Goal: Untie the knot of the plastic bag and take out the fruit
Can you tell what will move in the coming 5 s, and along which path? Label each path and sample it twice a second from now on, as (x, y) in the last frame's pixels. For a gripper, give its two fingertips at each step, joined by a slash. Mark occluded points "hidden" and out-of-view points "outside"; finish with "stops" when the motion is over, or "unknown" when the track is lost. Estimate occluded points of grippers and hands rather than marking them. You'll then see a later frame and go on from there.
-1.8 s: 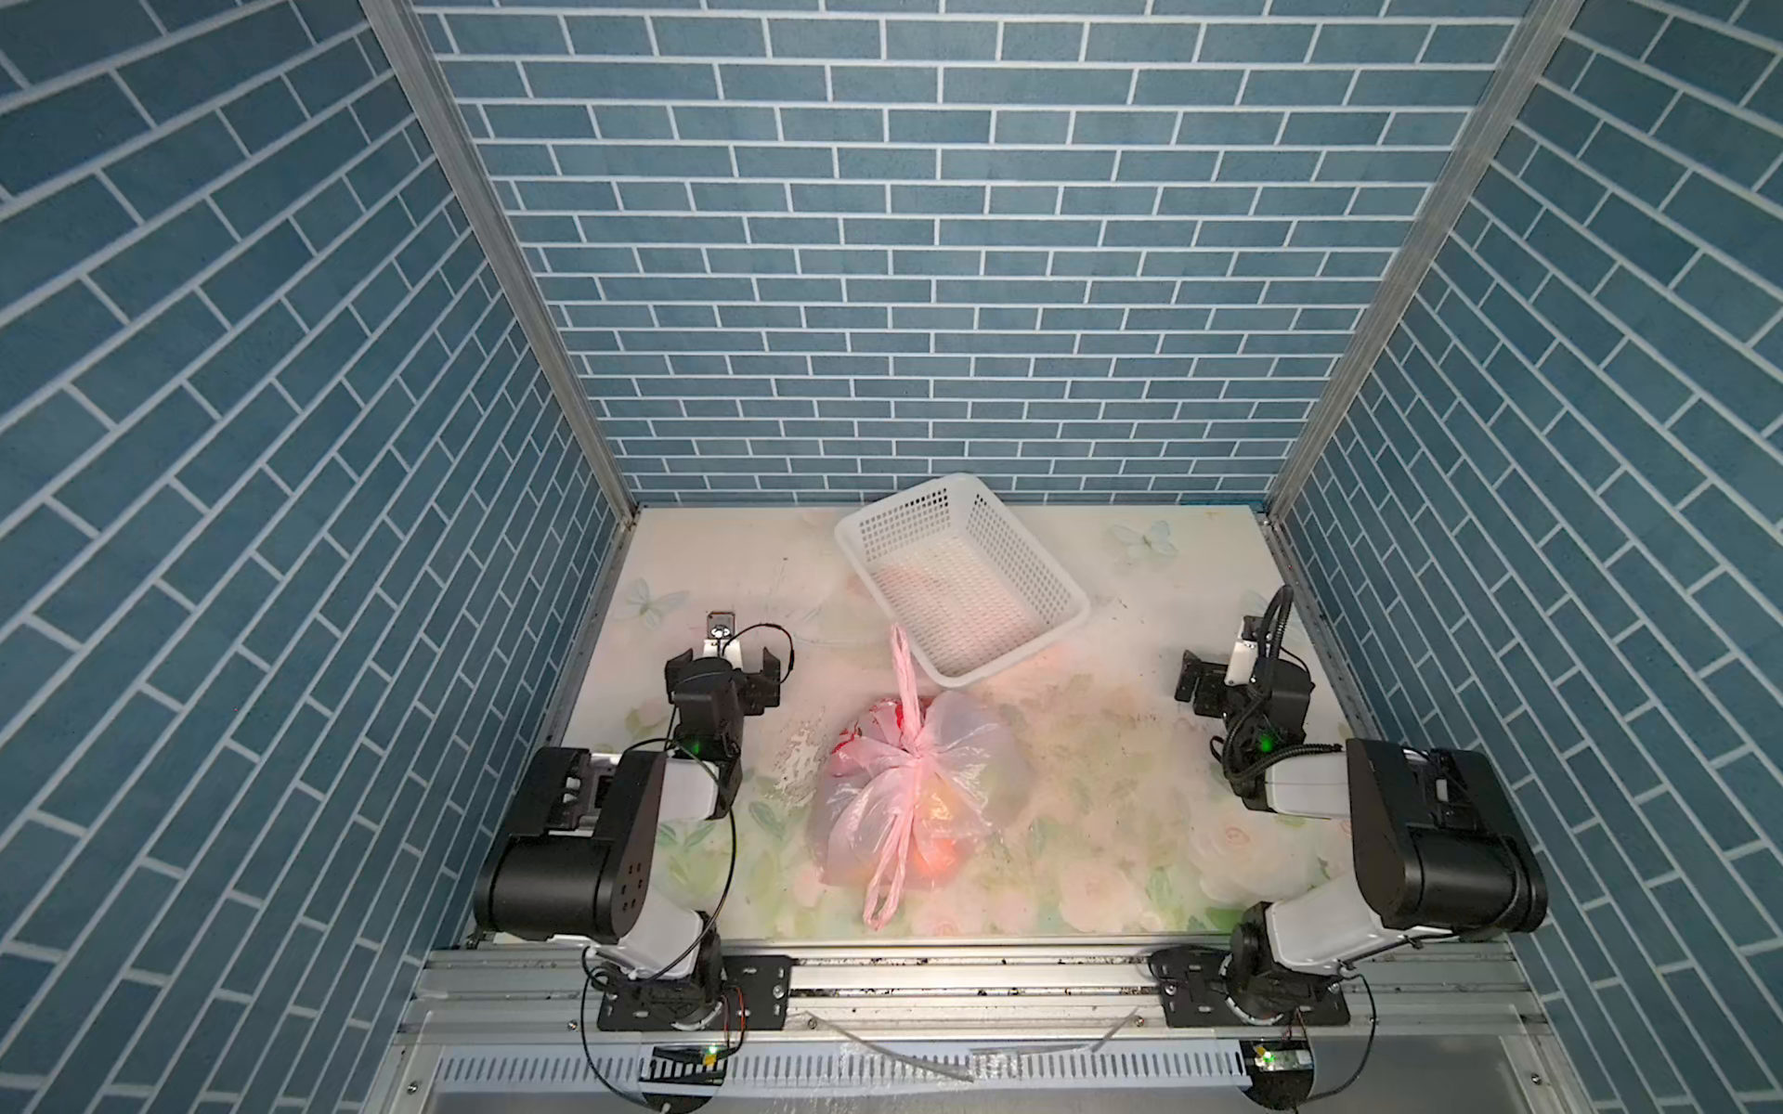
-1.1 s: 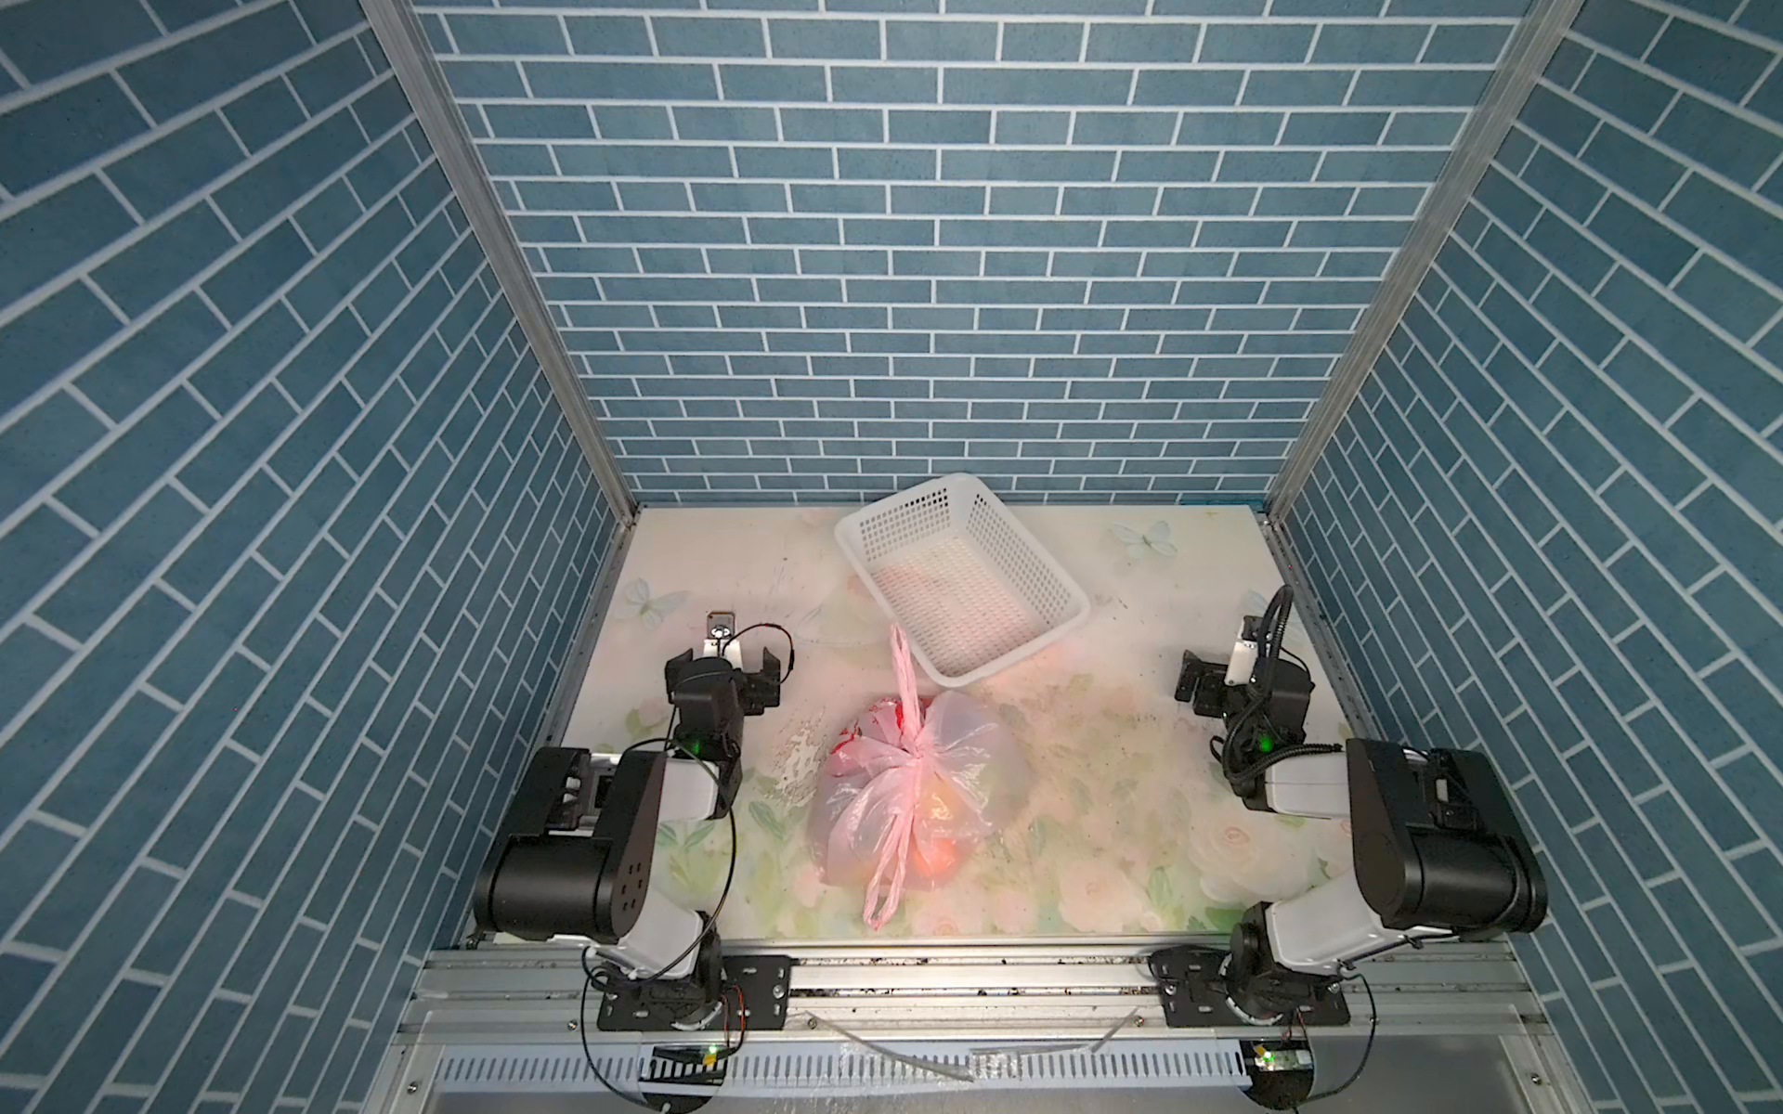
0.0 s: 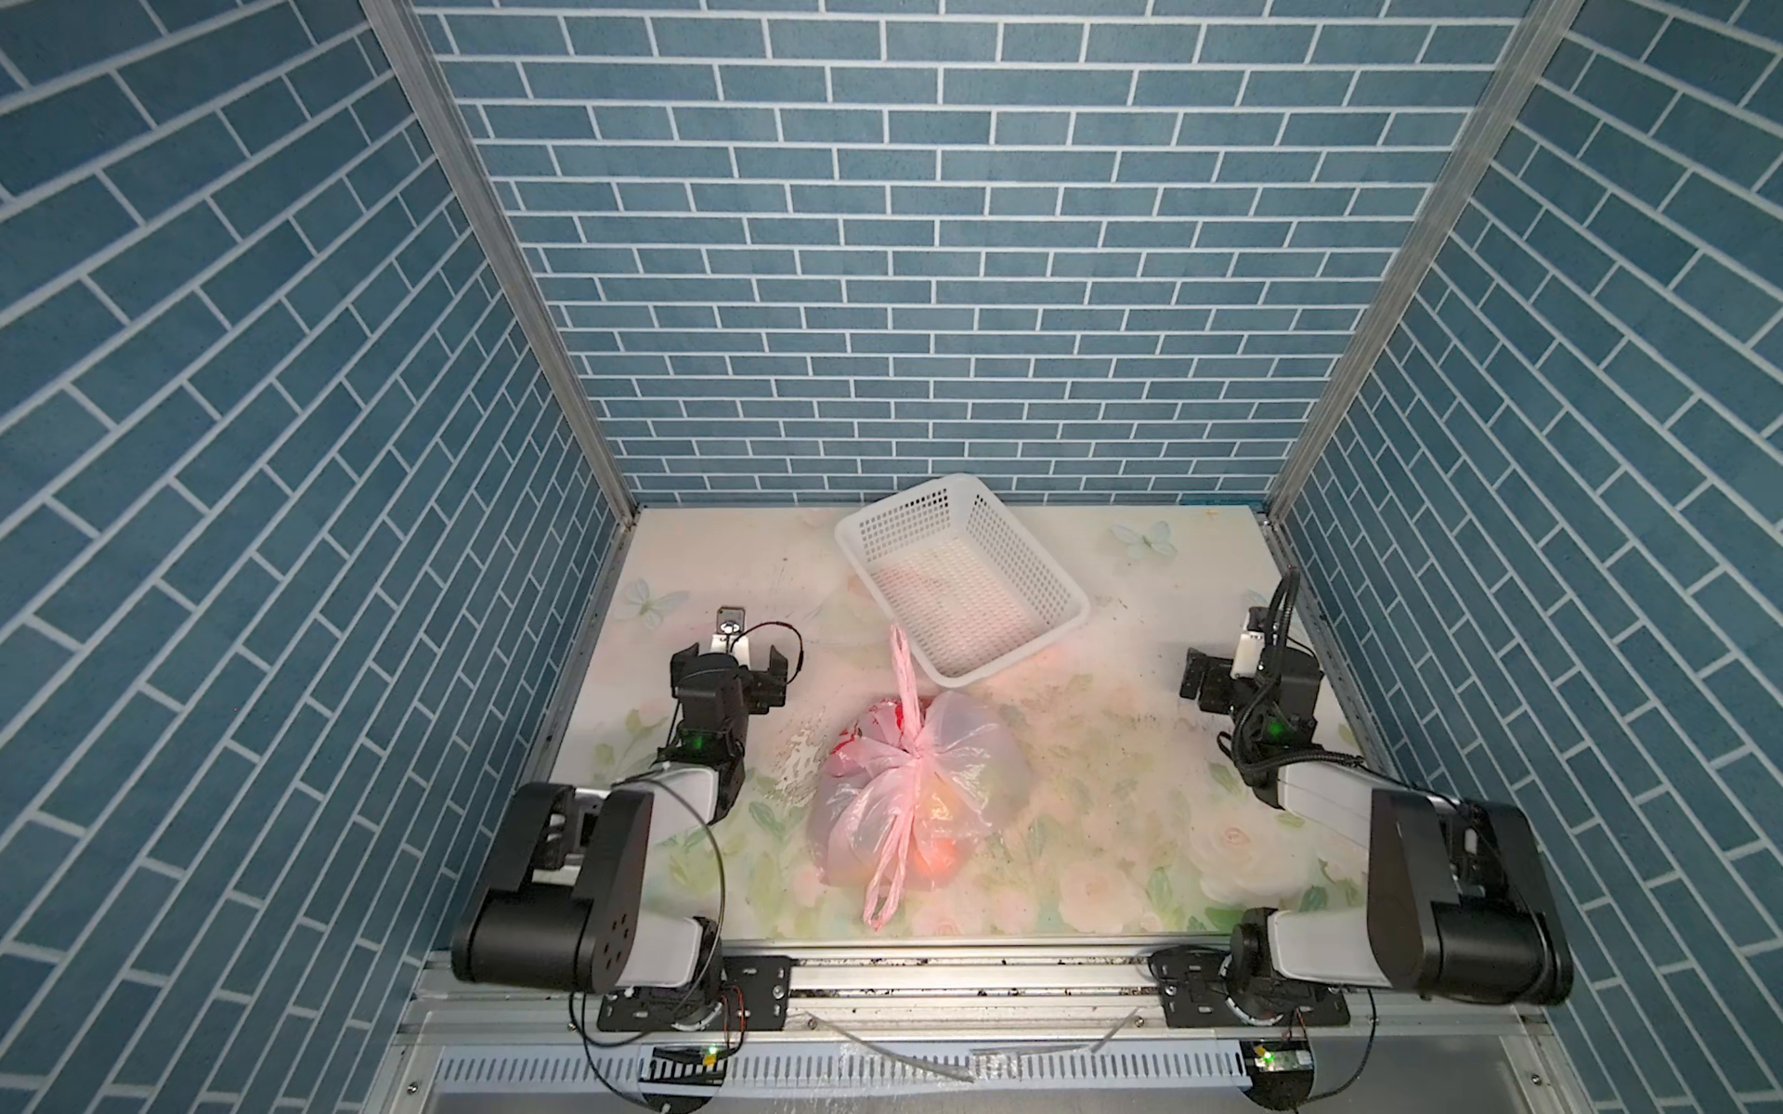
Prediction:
white plastic basket: (961, 576) (961, 576) (961, 576) (961, 576) (963, 575) (974, 565) (1068, 556) (1163, 559) (1218, 565) stops
robot's left gripper: (702, 644)/(770, 648) (729, 629)/(797, 624) (745, 651)/(810, 643) (748, 652)/(812, 644) (748, 655)/(812, 646) (748, 655)/(812, 646) (748, 655)/(812, 646) (752, 658)/(815, 650) (754, 660)/(817, 652) (754, 663)/(817, 655) (745, 688)/(810, 676)
robot's right gripper: (1190, 651)/(1256, 660) (1073, 589)/(1127, 581) (929, 634)/(973, 604) (922, 666)/(962, 633) (913, 658)/(940, 634) (932, 646)/(938, 641) (1007, 622)/(1014, 618) (1101, 609)/(1109, 608) (1139, 605)/(1147, 604) (1110, 619)/(1150, 610) (960, 717)/(989, 681)

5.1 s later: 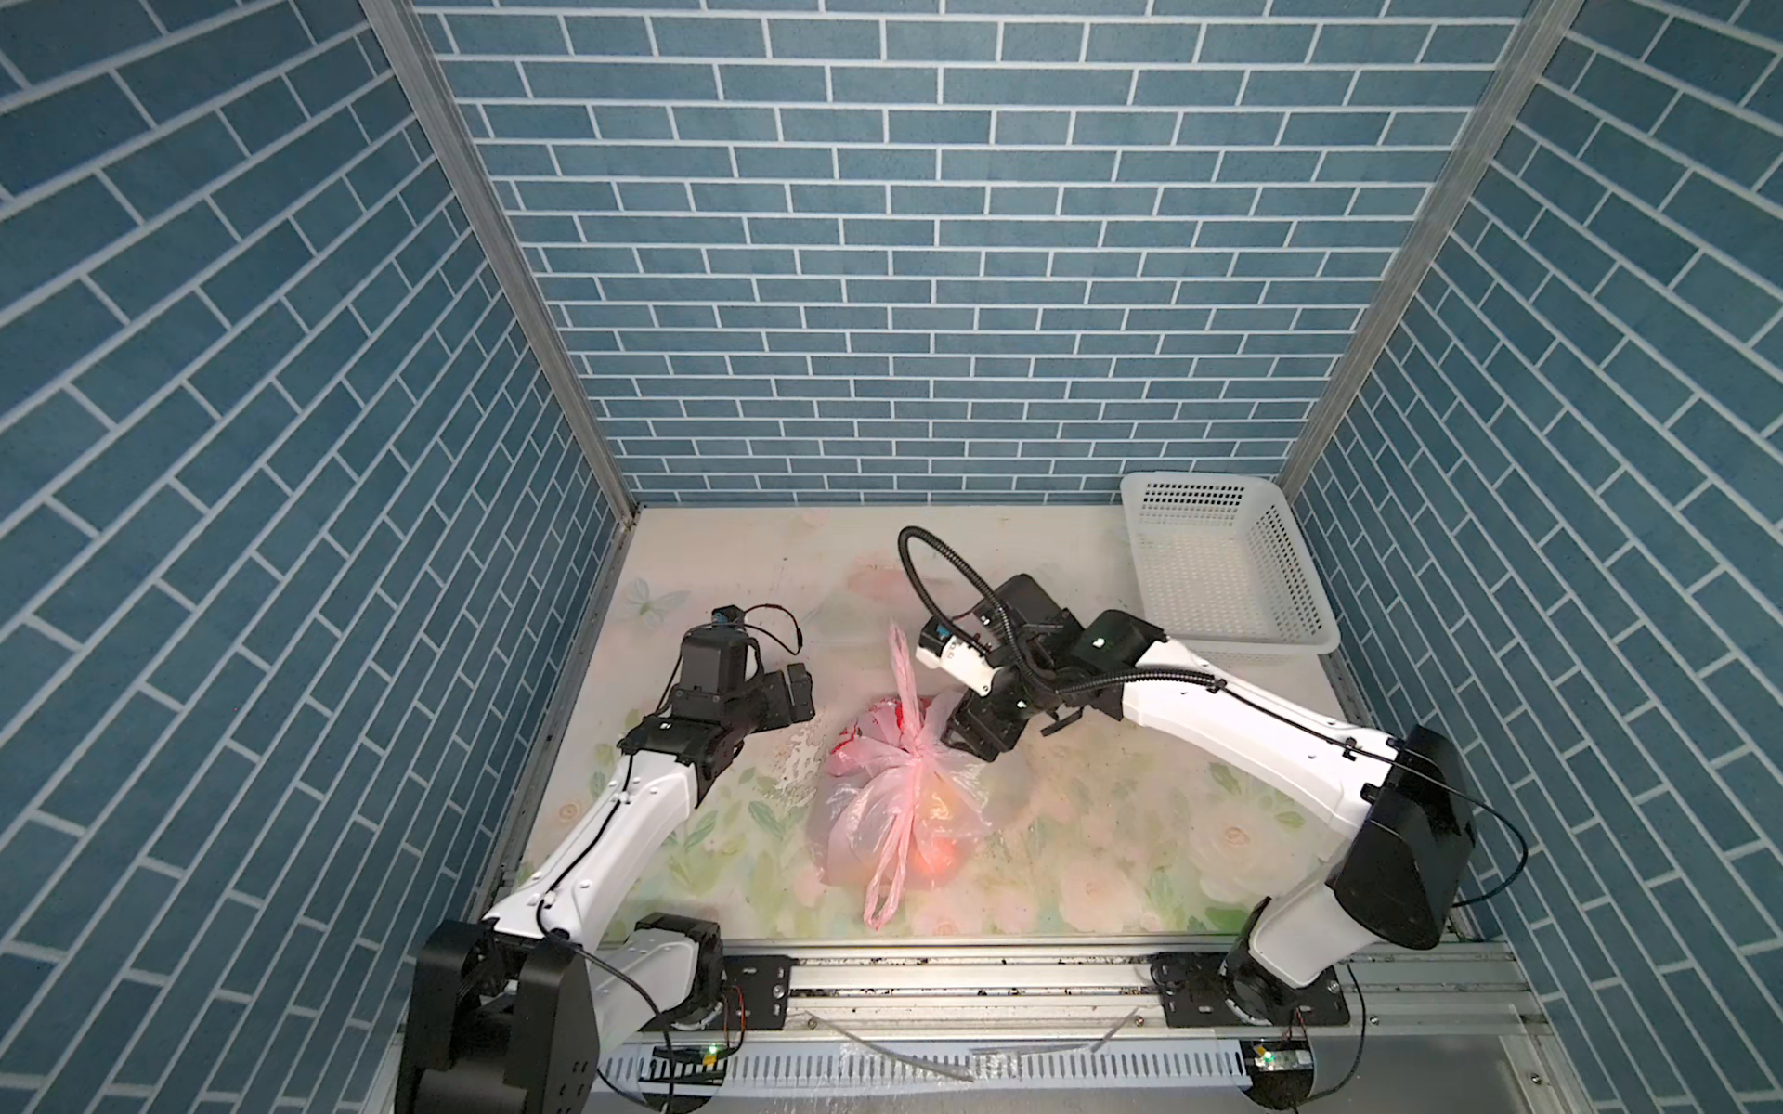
pink plastic bag: (917, 788) (917, 788) (908, 785) (940, 720) (947, 713) (947, 713) (948, 711) (949, 706) (950, 705) (952, 705) (973, 706)
orange fruit: (936, 855) (936, 855) (931, 849) (954, 776) (958, 766) (958, 766) (960, 765) (963, 764) (964, 763) stops
round yellow fruit: (944, 808) (944, 808) (942, 808) (973, 737) (980, 730) (981, 730) stops
robot's left gripper: (744, 691)/(809, 679) (742, 693)/(807, 680) (740, 693)/(806, 680) (745, 695)/(809, 682) (853, 641)/(910, 661) (913, 673)/(950, 698) (942, 679)/(953, 687) (943, 682)/(943, 682) (945, 666)/(945, 666) (928, 671)/(928, 671) (874, 668)/(874, 668)
robot's right gripper: (944, 743)/(970, 701) (909, 803)/(922, 749) (910, 755)/(910, 755) (965, 678)/(965, 678) (973, 678)/(997, 647) (1003, 685)/(1035, 654) (999, 685)/(1031, 659) (992, 684)/(1025, 658) (989, 675)/(1005, 662) (1007, 677)/(1007, 676) (1080, 677)/(1080, 677)

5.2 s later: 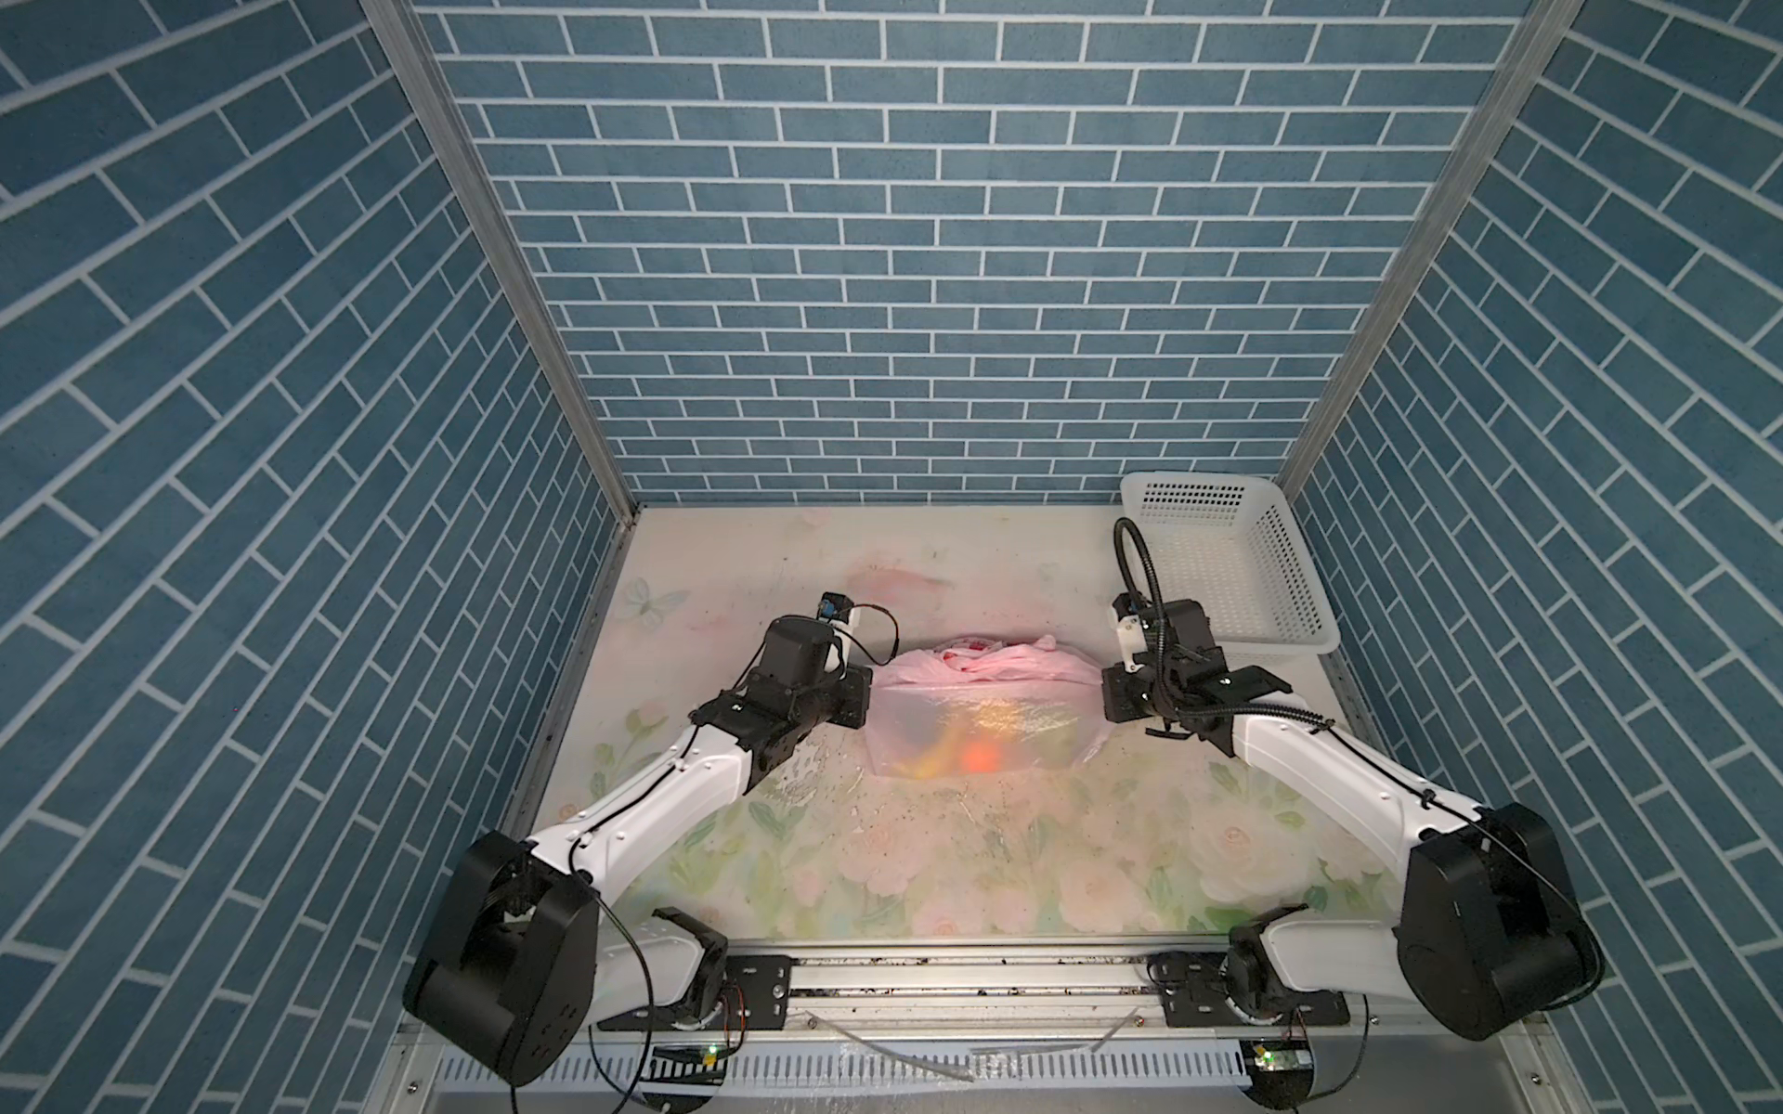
orange fruit: (981, 755) (976, 752) (968, 748) (963, 747) (962, 749) (961, 750) (961, 752) (963, 758) (968, 776) (957, 792) (951, 773)
round yellow fruit: (997, 721) (994, 721) (989, 721) (986, 721) (986, 721) (986, 721) (986, 721) (988, 727) (995, 746) (991, 762) (988, 746)
robot's left gripper: (862, 674)/(862, 674) (858, 674)/(858, 674) (870, 646)/(870, 646) (871, 648)/(871, 648) (850, 659)/(850, 659) (871, 646)/(923, 671) (959, 650)/(997, 693) (964, 633)/(967, 636) (929, 647)/(929, 647) (912, 651)/(912, 651) (934, 563)/(934, 563)
robot's right gripper: (1111, 683)/(1111, 683) (1104, 694)/(1127, 692) (1055, 679)/(1096, 657) (1037, 643)/(1038, 642) (1090, 626)/(1091, 626) (1090, 640)/(1091, 640) (1086, 644)/(1086, 644) (1088, 640)/(1088, 640) (1089, 652)/(1089, 652) (1085, 677)/(1085, 677) (1107, 650)/(1107, 650)

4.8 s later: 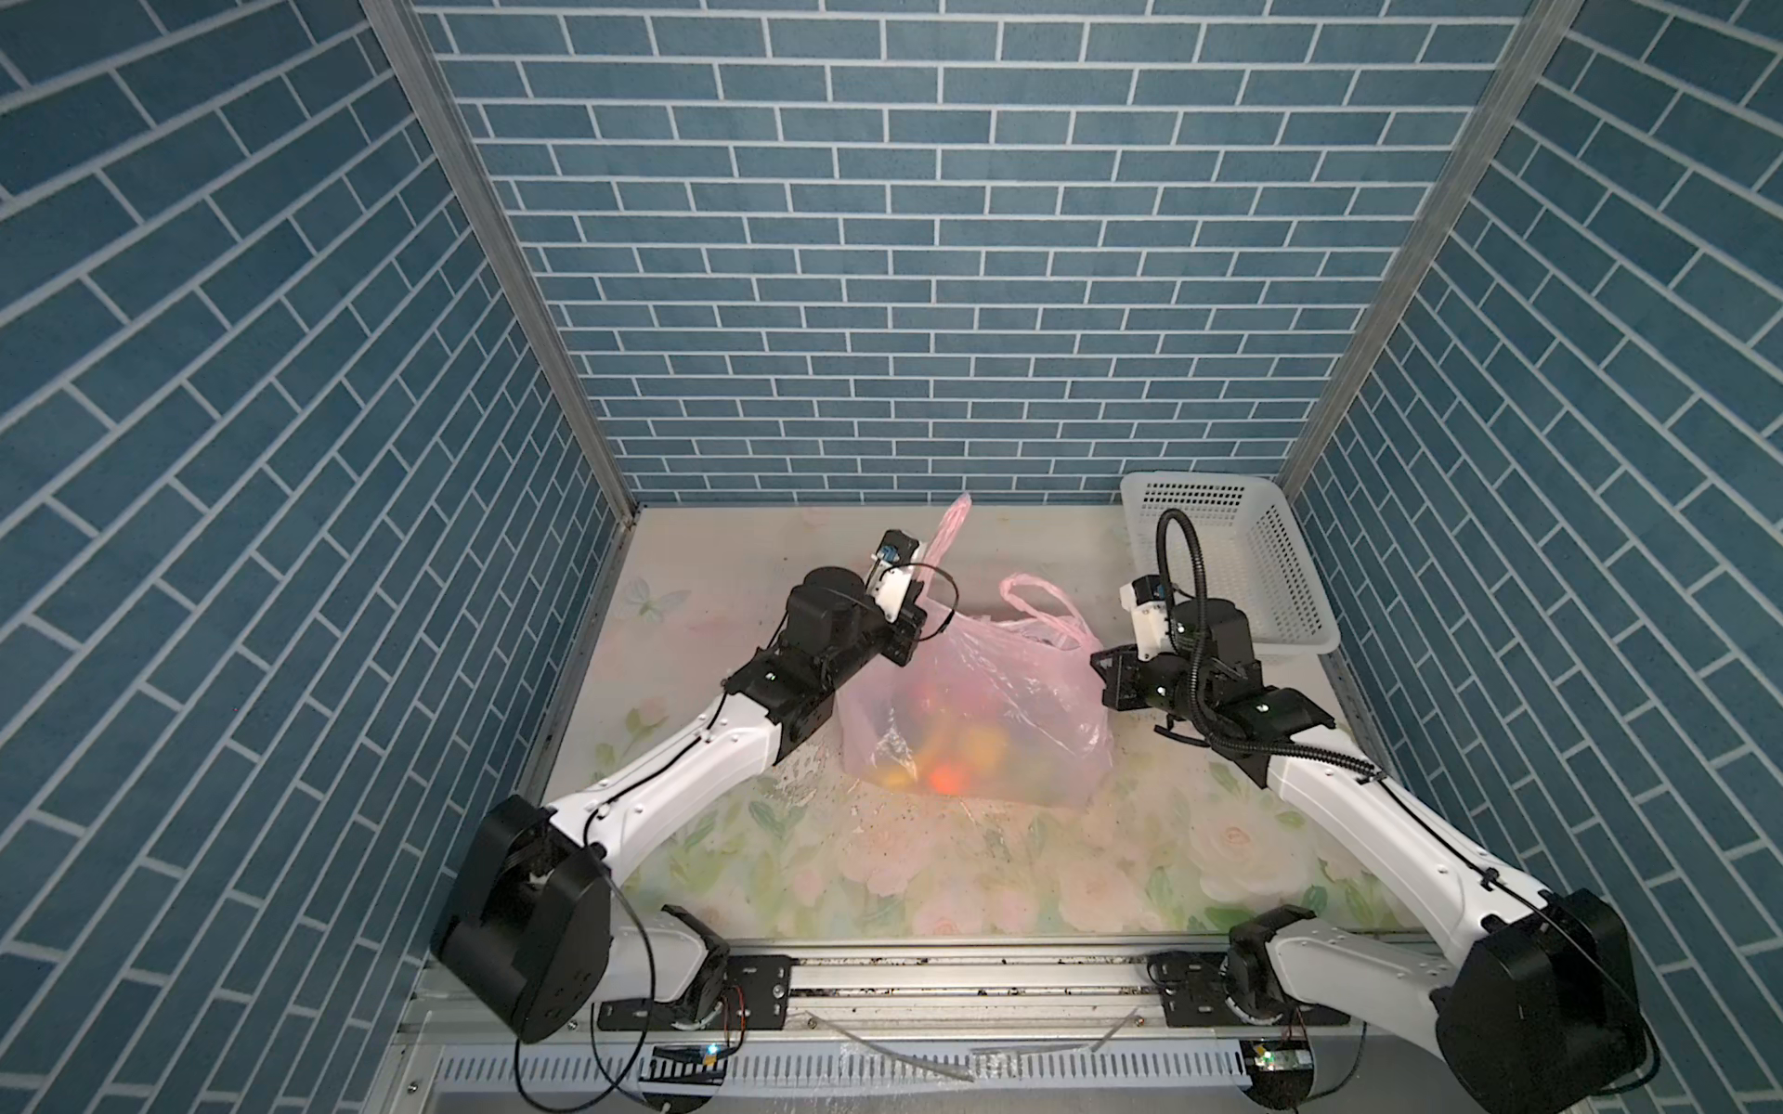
pink plastic bag: (975, 705) (997, 691) (988, 742) (986, 752) (984, 731) (1012, 694) (1060, 656) (1067, 668) (1067, 671) (1042, 680) (1044, 680)
orange fruit: (944, 777) (961, 766) (966, 810) (967, 819) (970, 808) (984, 771) (1002, 722) stops
round yellow fruit: (981, 749) (1000, 741) (995, 778) (995, 785) (998, 771) (1016, 743) (1042, 711) stops
robot's left gripper: (921, 583)/(921, 583) (934, 596)/(934, 596) (944, 688)/(944, 688) (943, 695)/(943, 695) (944, 687)/(944, 687) (927, 580)/(965, 625) (947, 619)/(1007, 675) (983, 563)/(1050, 602) (965, 539)/(1032, 568) (851, 548)/(923, 568) (879, 563)/(936, 590)
robot's right gripper: (1094, 659)/(1095, 659) (1106, 649)/(1106, 649) (1077, 642)/(1118, 623) (1004, 685)/(1035, 647) (1001, 655)/(1001, 655) (1073, 569)/(1073, 569) (1093, 609)/(1093, 609) (1096, 629)/(1096, 629) stops

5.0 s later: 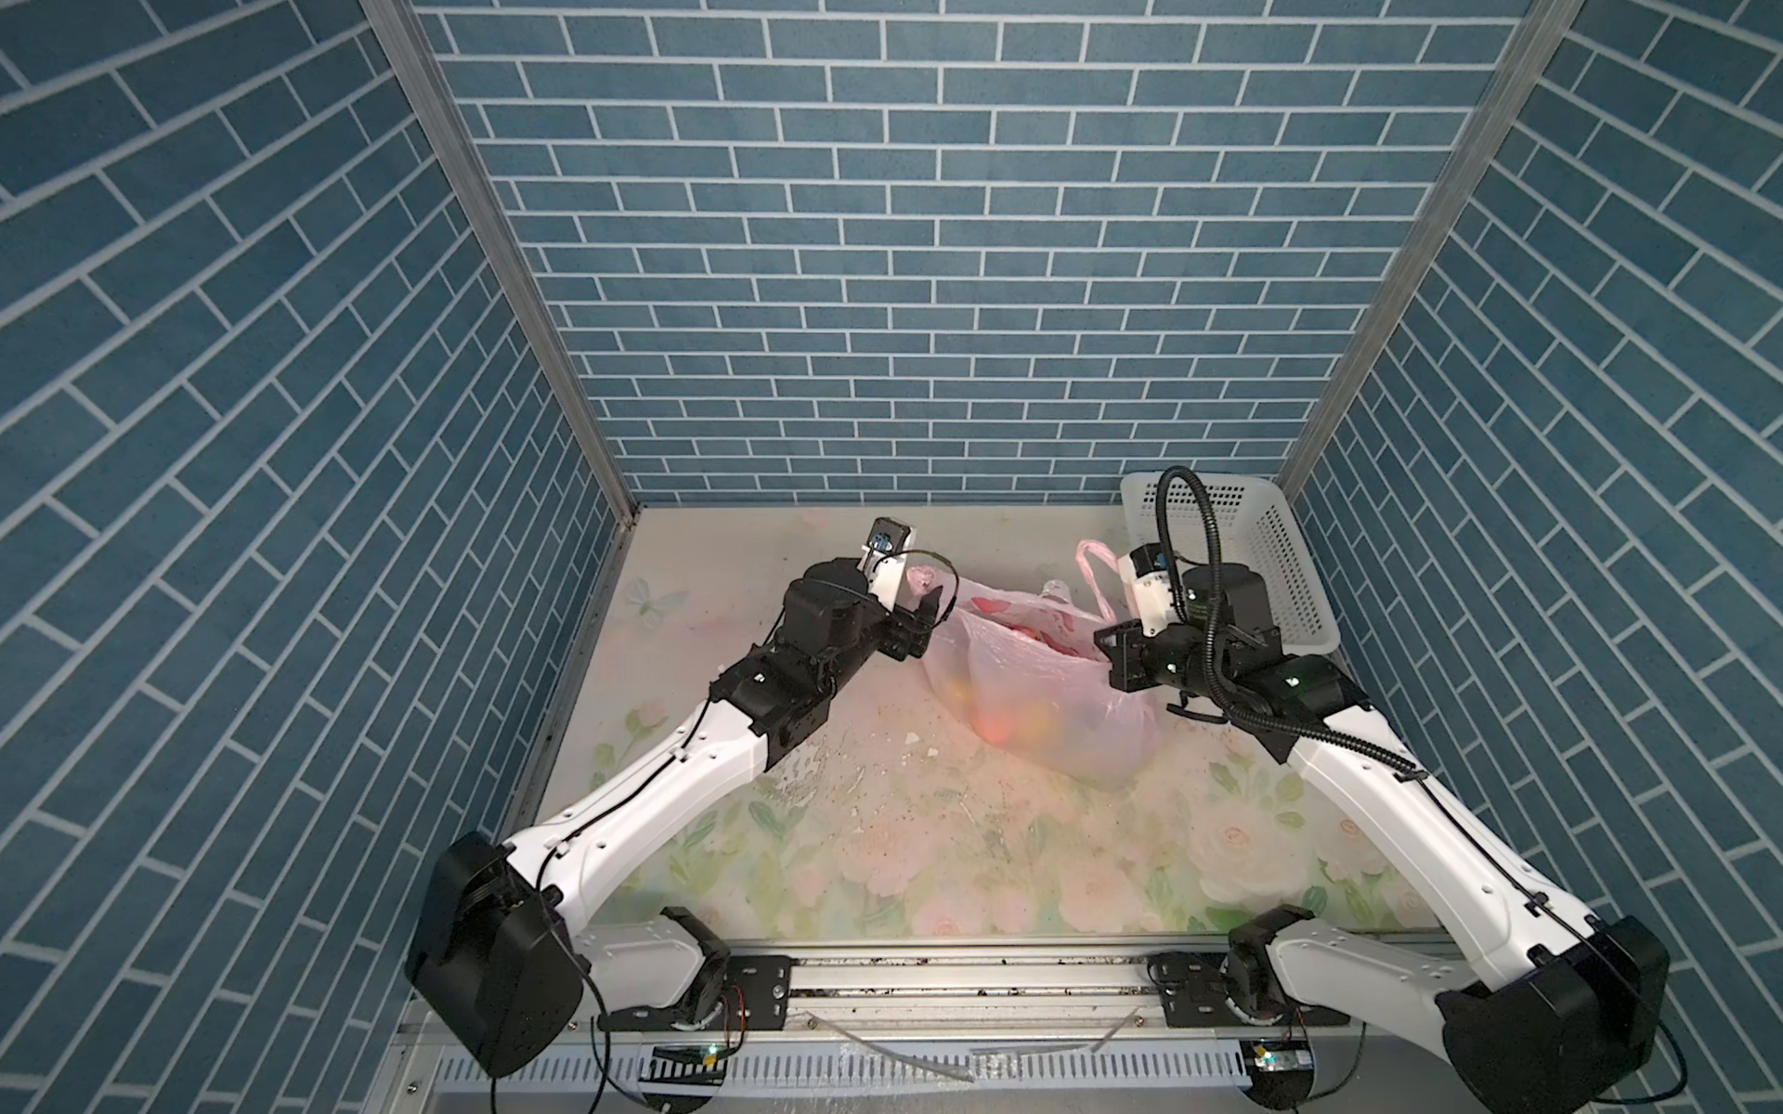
pink plastic bag: (1045, 680) (1045, 680) (1025, 685) (1008, 694) (1008, 696) (1009, 696) (1011, 694) (1004, 693) stops
orange fruit: (995, 724) (995, 724) (981, 727) (967, 749) stops
round yellow fruit: (1034, 721) (1034, 721) (1022, 727) (1011, 746) stops
robot's left gripper: (880, 561)/(938, 588) (933, 556)/(946, 564) (911, 567)/(911, 567) (874, 622)/(874, 622) (885, 614)/(885, 614) (888, 614)/(888, 614) (873, 615)/(916, 634) (852, 619)/(893, 633) (859, 650)/(859, 650) (876, 647)/(876, 647) (880, 660)/(880, 660)
robot's right gripper: (1097, 637)/(1097, 637) (1093, 639)/(1093, 639) (1075, 642)/(1076, 642) (1043, 623)/(1083, 606) (976, 616)/(1017, 577) (945, 641)/(976, 598) (964, 613)/(964, 612) (975, 603)/(975, 602) (974, 621)/(992, 601) (972, 661)/(998, 632) (916, 666)/(943, 651)

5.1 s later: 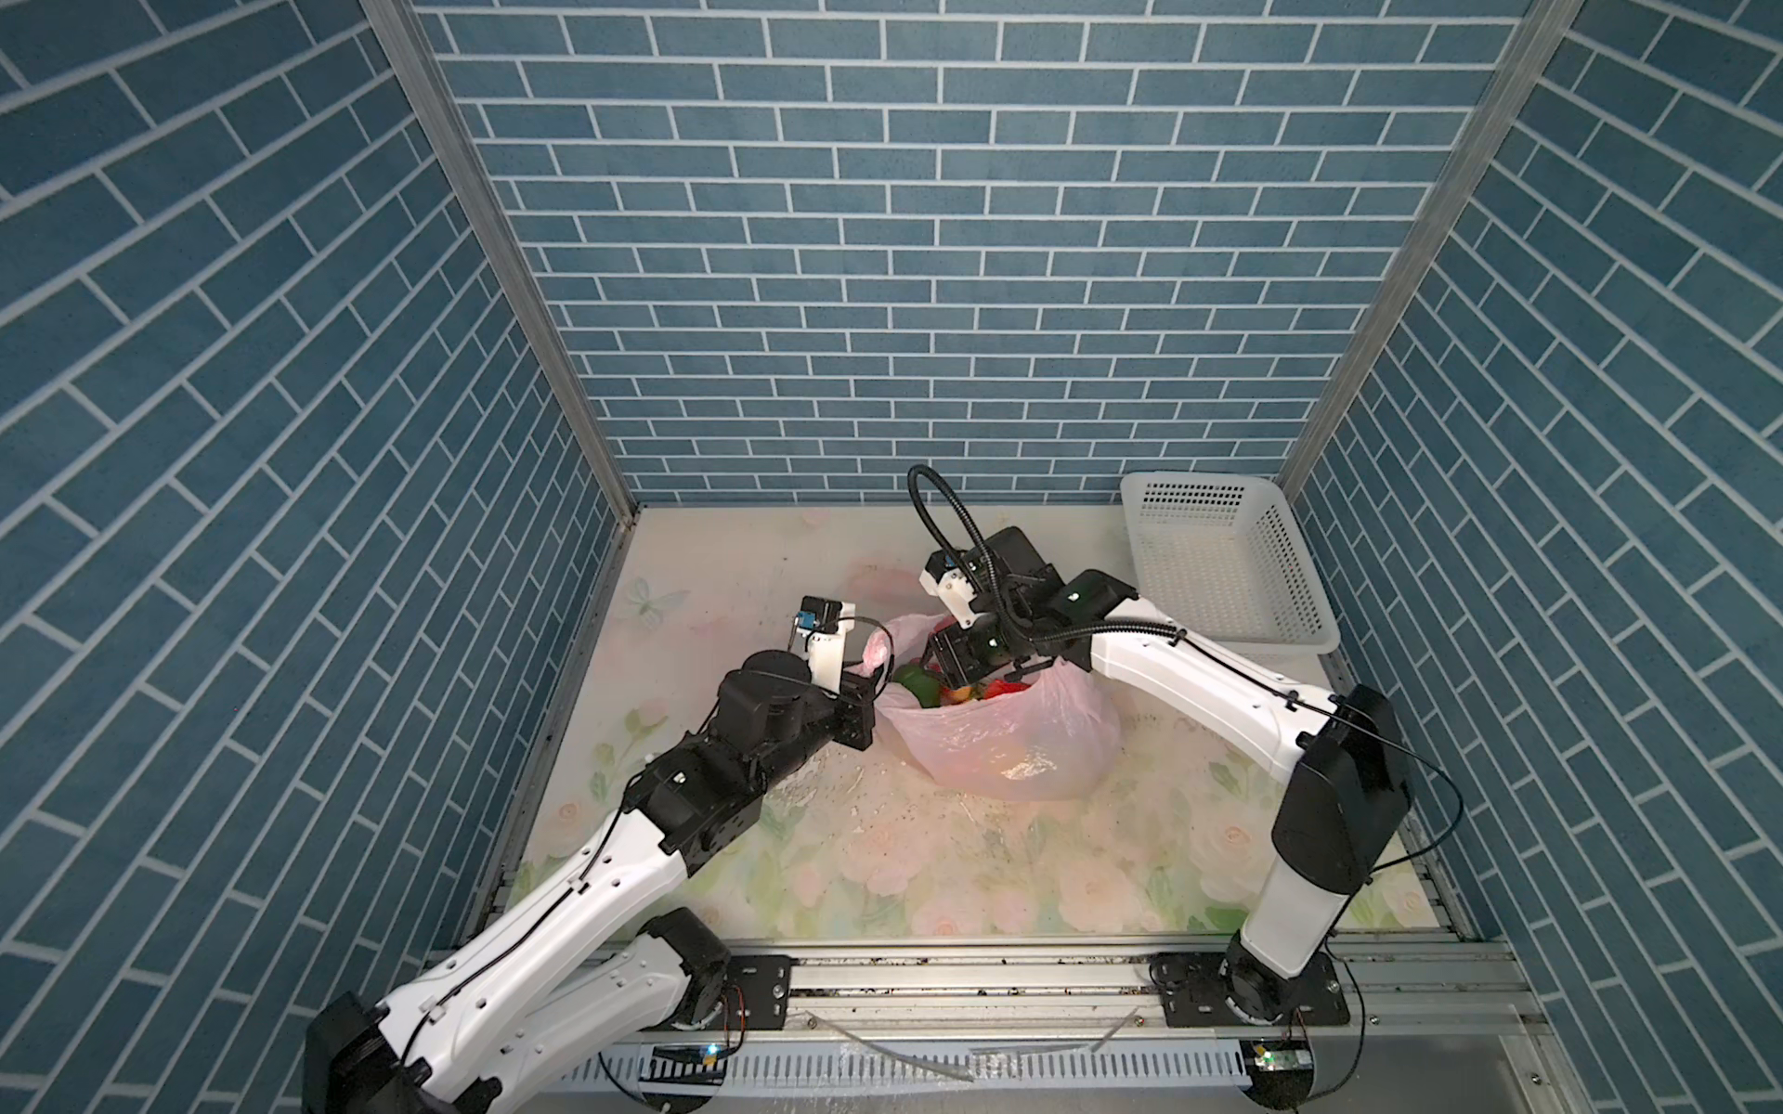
pink plastic bag: (1000, 707) (1014, 699) (1014, 696) (1006, 734) (996, 736) (977, 707) (985, 707) (989, 707) (989, 714) (988, 729) (986, 741)
robot's left gripper: (883, 666)/(883, 666) (902, 717)/(902, 717) (905, 702)/(905, 702) (906, 702)/(906, 702) (902, 724)/(902, 724) (901, 747)/(901, 747) (883, 681)/(947, 699) (912, 674)/(918, 677) (902, 668)/(905, 669) (924, 710)/(926, 711) (900, 741)/(901, 741)
robot's right gripper: (923, 666)/(954, 651) (972, 616)/(1018, 598) (958, 674)/(1004, 643) (986, 798)/(1031, 766) (1013, 824)/(1060, 796) (1034, 758)/(1083, 733) (1016, 765)/(1063, 736) (1015, 772)/(1062, 742) (1011, 784)/(1057, 749) (967, 775)/(1010, 745) (978, 852)/(1018, 812)

